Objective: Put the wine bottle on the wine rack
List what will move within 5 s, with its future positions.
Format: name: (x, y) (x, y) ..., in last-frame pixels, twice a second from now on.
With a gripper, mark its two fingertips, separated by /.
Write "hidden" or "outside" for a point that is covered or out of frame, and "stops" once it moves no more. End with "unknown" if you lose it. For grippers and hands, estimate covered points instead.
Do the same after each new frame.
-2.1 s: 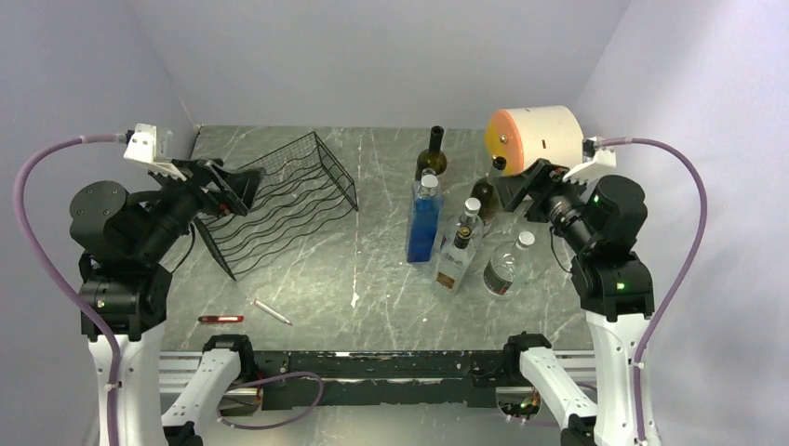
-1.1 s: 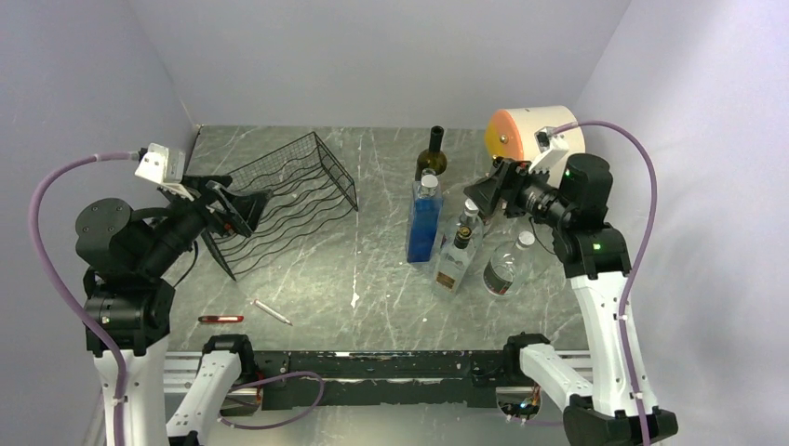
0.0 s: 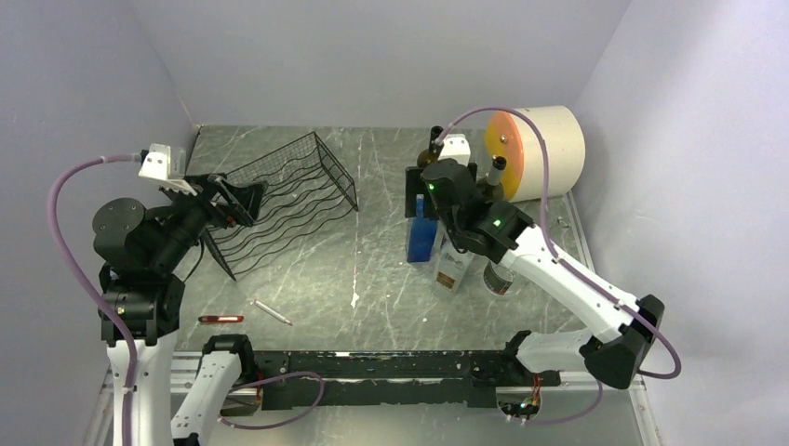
blue square bottle: (423, 221) (423, 221) (398, 234) (390, 242) (385, 239) (380, 232) (375, 229) (375, 229) (376, 228) (382, 211) (387, 197)
robot's left gripper: (225, 174)/(264, 179) (229, 175)/(267, 180) (274, 191)/(300, 199) (347, 195)/(369, 218) (349, 215)/(369, 242) (354, 224)/(372, 251) (365, 225)/(380, 257) (367, 221)/(381, 250) (369, 219)/(382, 250) (371, 208)/(381, 232) (372, 182)/(378, 207)
robot's right gripper: (410, 195)/(448, 192) (411, 198)/(437, 195) (391, 204)/(415, 199) (386, 209)/(410, 204) (385, 207)/(410, 203) (381, 202)/(404, 198) (375, 199)/(398, 194) (376, 198)/(399, 194) (378, 199)/(401, 194) (389, 199)/(422, 191) (427, 187)/(463, 175)

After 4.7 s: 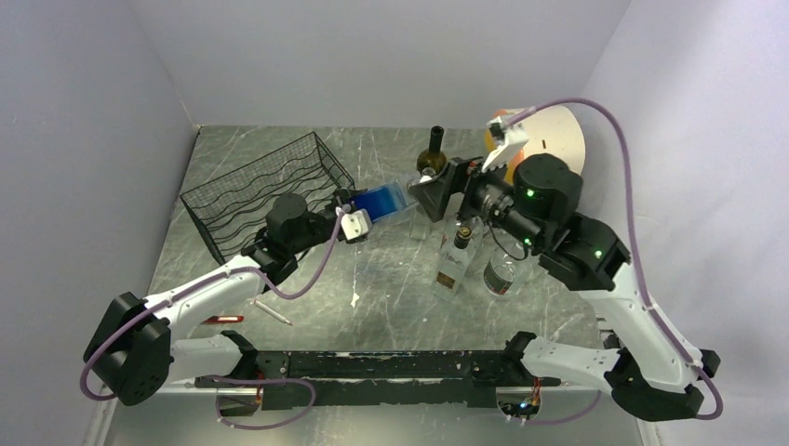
blue square bottle: (386, 201) (388, 193) (388, 189) (387, 190) (389, 190) (393, 196) (381, 225) (362, 242) (349, 241) (339, 235) (336, 222)
robot's left gripper: (369, 192)/(378, 217) (383, 153)/(387, 178) (391, 164)/(389, 187) (392, 164)/(388, 186) (391, 159)/(387, 189) (352, 159)/(371, 199) (303, 153)/(341, 178) (293, 168)/(333, 182) (292, 164)/(332, 179) (293, 162)/(333, 178) (301, 160)/(341, 176)
robot's right gripper: (412, 187)/(446, 177) (421, 190)/(459, 178) (403, 210)/(437, 195) (399, 222)/(428, 211) (400, 220)/(425, 211) (406, 221)/(431, 213) (398, 254)/(418, 241) (381, 261)/(399, 247) (362, 255)/(380, 241) (354, 254)/(370, 239) (348, 239)/(366, 226)

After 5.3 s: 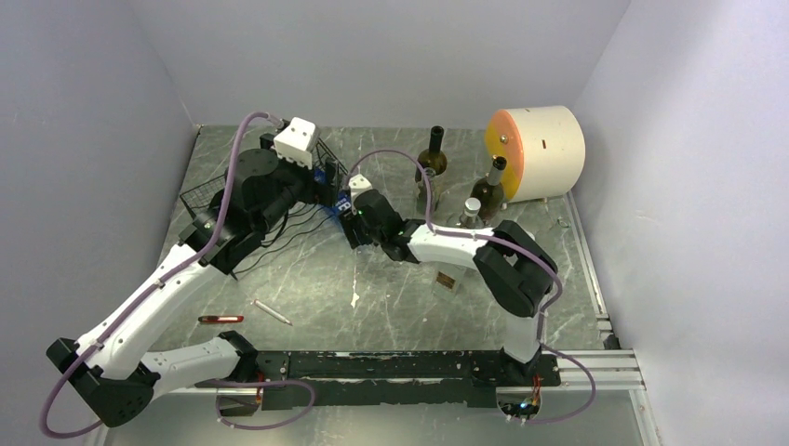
clear square bottle with black and gold label: (452, 261) (452, 261) (452, 261) (452, 261) (452, 261) (452, 261) (452, 261) (452, 261) (452, 261) (430, 247) (404, 234)
robot's left gripper: (302, 158)/(342, 174) (303, 158)/(343, 174) (305, 159)/(344, 175) (304, 159)/(343, 175) (289, 147)/(331, 164) (301, 170)/(338, 189) (322, 180)/(354, 202) (338, 189)/(368, 209) (350, 190)/(378, 211) (356, 215)/(378, 240) (377, 234)/(389, 265)
robot's right gripper: (348, 230)/(366, 219) (338, 218)/(357, 210) (333, 214)/(352, 207) (329, 198)/(356, 190) (334, 177)/(364, 168) (409, 170)/(446, 167) (436, 220)/(464, 216) (442, 229)/(458, 225) (448, 231)/(459, 228) (424, 208)/(435, 205) (393, 200)/(403, 195)

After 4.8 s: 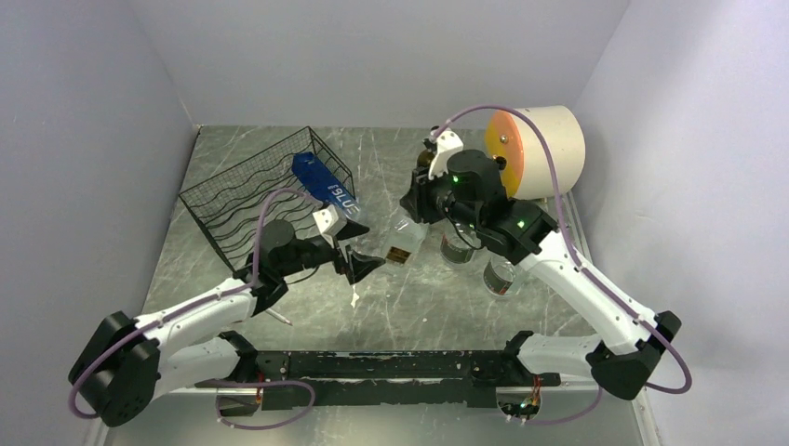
clear square bottle with black and gold label: (409, 233) (393, 237) (388, 237) (383, 224) (397, 194) (404, 185) (403, 187) (405, 189) (404, 203) (402, 218) (360, 244)
robot's left gripper: (370, 230)/(384, 260) (380, 235)/(391, 267) (384, 239)/(389, 264) (380, 220)/(387, 246) (387, 168)/(393, 198) (392, 156)/(391, 183) (396, 158)/(393, 182) (397, 160)/(394, 184) (386, 163)/(397, 203) (328, 156)/(364, 181) (306, 152)/(346, 168)
robot's right gripper: (403, 199)/(413, 196) (381, 205)/(389, 198) (377, 209)/(384, 201) (387, 186)/(412, 166) (407, 181)/(437, 168) (409, 190)/(442, 173) (396, 201)/(427, 189) (395, 201)/(422, 191) (405, 202)/(433, 194) (398, 232)/(423, 221) (356, 259)/(376, 246)

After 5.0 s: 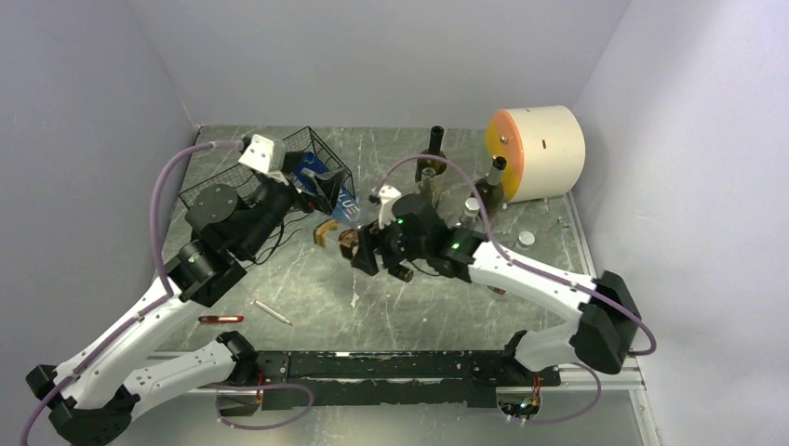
clear square bottle with black and gold label: (356, 246) (326, 262) (321, 253) (318, 249) (318, 240) (309, 224) (300, 211) stops
robot's left gripper: (305, 152)/(344, 168) (296, 161)/(336, 175) (289, 163)/(330, 177) (289, 165)/(330, 179) (289, 166)/(330, 180) (271, 156)/(315, 165) (261, 159)/(307, 167) (257, 161)/(303, 170) (257, 163)/(303, 173) (256, 164)/(302, 173) (286, 185)/(324, 198)
robot's right gripper: (353, 262)/(373, 249) (326, 278)/(346, 264) (318, 267)/(339, 254) (316, 264)/(337, 251) (316, 254)/(338, 241) (307, 237)/(329, 227) (294, 222)/(317, 214) (290, 216)/(317, 208) (288, 215)/(319, 205) (314, 192)/(347, 186) (398, 208)/(431, 210)

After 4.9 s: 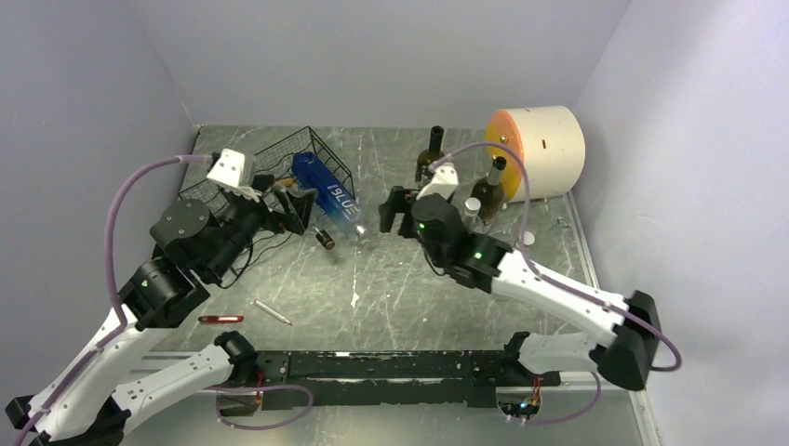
clear empty glass wine bottle: (424, 206) (424, 206) (424, 206) (424, 206) (422, 207) (414, 208) (400, 210) (391, 207) (383, 203) (384, 197) (390, 192)
robot's left gripper: (276, 175)/(317, 189) (296, 195)/(332, 207) (303, 190)/(340, 201) (324, 193)/(358, 208) (336, 198)/(368, 213) (359, 206)/(386, 224) (375, 224)/(396, 247) (375, 230)/(388, 250) (369, 217)/(381, 239) (356, 155)/(369, 178) (370, 134)/(375, 155)
robot's right gripper: (382, 206)/(415, 207) (428, 179)/(462, 185) (419, 177)/(441, 177) (421, 171)/(436, 170) (419, 175)/(430, 173) (413, 182)/(424, 179) (400, 185)/(410, 180) (394, 186)/(403, 180) (392, 188)/(406, 175) (414, 181)/(437, 154) (437, 175)/(468, 149)

